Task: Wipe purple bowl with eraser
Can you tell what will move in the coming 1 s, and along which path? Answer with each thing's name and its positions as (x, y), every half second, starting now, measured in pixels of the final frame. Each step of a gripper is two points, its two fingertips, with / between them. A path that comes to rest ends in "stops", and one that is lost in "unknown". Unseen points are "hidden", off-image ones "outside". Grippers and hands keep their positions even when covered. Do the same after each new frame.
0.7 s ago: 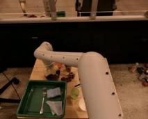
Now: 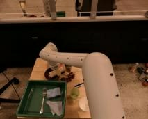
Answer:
dark eraser: (50, 75) (52, 73) (52, 73)
robot's right gripper: (57, 73)/(57, 73) (57, 69)/(56, 69) (53, 69)/(53, 69)

